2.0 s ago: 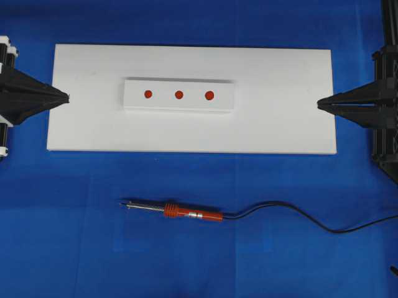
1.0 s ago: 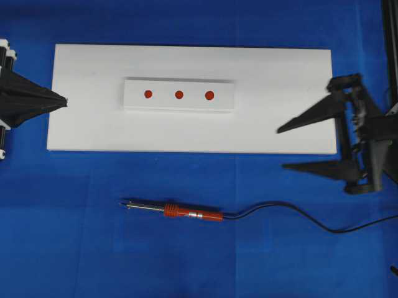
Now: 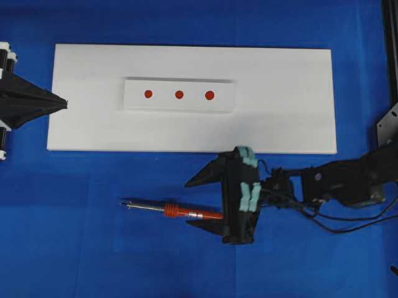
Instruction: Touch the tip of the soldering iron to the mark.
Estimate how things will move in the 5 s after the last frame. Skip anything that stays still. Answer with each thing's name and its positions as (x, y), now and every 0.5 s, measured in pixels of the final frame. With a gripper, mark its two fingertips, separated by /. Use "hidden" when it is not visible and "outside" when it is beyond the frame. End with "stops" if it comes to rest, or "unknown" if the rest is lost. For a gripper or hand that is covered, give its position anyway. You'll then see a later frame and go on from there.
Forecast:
red-handled soldering iron: (175, 211) (175, 211) (176, 208) (176, 205) (181, 198) (187, 185) (187, 147) (192, 93) (202, 89) (211, 85) (218, 84)
robot's right gripper: (190, 224)/(192, 183) (182, 231)/(188, 196) (186, 219)/(187, 214) (187, 213)/(188, 208) (197, 201)/(197, 195) (202, 197)/(202, 191) (200, 150)/(200, 144) (207, 88)/(207, 82) (210, 77)/(211, 71) (220, 86)/(220, 80) (231, 90)/(232, 85)

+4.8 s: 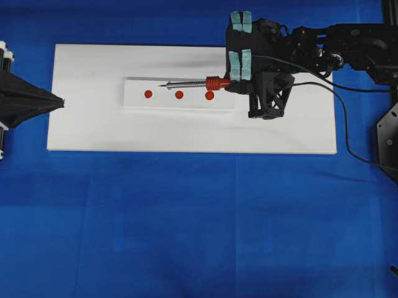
red-handled soldering iron: (217, 83) (219, 85) (221, 86) (218, 86) (212, 88) (205, 91) (202, 92) (202, 92) (202, 92) (203, 83) (205, 77)
robot's right gripper: (228, 88)/(229, 83) (232, 90)/(233, 85) (232, 90)/(233, 85) (232, 90)/(233, 85) (220, 91)/(221, 86) (212, 94)/(212, 89) (212, 95)/(213, 90) (212, 95)/(212, 90) (212, 95)/(212, 90) (213, 89)/(213, 84) (217, 79)/(218, 73)

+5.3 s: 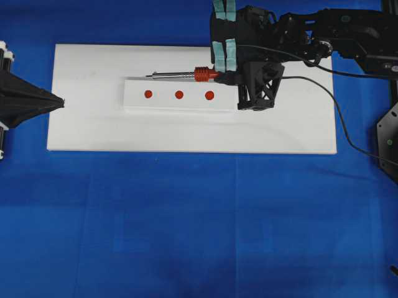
red-handled soldering iron: (206, 74) (234, 80) (249, 83) (249, 83) (249, 83) (247, 85) (238, 94) (235, 94) (232, 94) stops
robot's right gripper: (218, 79)/(218, 74) (254, 88)/(254, 83) (261, 88)/(262, 83) (261, 88)/(262, 83) (261, 88)/(262, 82) (260, 91)/(260, 86) (249, 100)/(250, 95) (244, 100)/(245, 95) stops

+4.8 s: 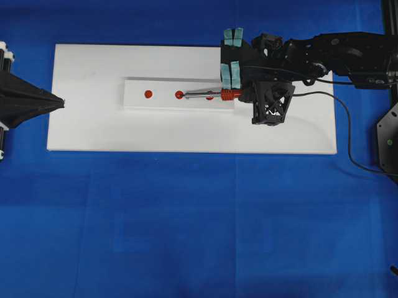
red-handled soldering iron: (231, 94) (232, 94) (232, 82) (233, 72) (244, 72) (266, 78) (275, 79) (275, 79) (275, 80) (270, 87) (265, 94)
robot's right gripper: (242, 99)/(242, 94) (242, 99)/(242, 94) (243, 89)/(244, 84) (244, 76)/(245, 70) (251, 78)/(252, 72) (285, 86)/(285, 80) (288, 86)/(289, 81) (288, 86)/(289, 81) (288, 87)/(288, 81) (276, 95)/(277, 90) (274, 100)/(274, 95)

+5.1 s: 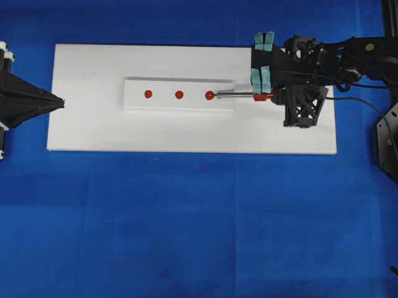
red-handled soldering iron: (264, 95) (264, 95) (264, 95) (264, 94) (269, 82) (273, 74) (271, 84) (265, 142) (255, 187) (214, 192) (187, 196)
robot's right gripper: (275, 101)/(275, 96) (275, 100)/(276, 95) (275, 100)/(276, 95) (275, 100)/(276, 95) (279, 89)/(280, 84) (285, 80)/(286, 75) (284, 86)/(285, 81) (279, 143)/(280, 137) (277, 199)/(278, 193) (234, 190)/(235, 184) (190, 195)/(191, 188)

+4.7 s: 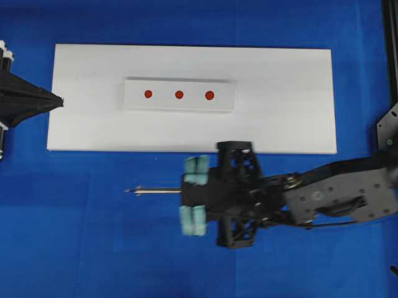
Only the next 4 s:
red-handled soldering iron: (193, 191) (182, 200) (173, 207) stops
robot's right gripper: (210, 193)/(211, 187) (188, 196)/(189, 189) (182, 212)/(183, 206) (184, 210)/(184, 204) (182, 226)/(186, 186) (187, 220)/(192, 178) (186, 188)/(194, 147) (188, 119)/(200, 80) (229, 113)/(241, 72)

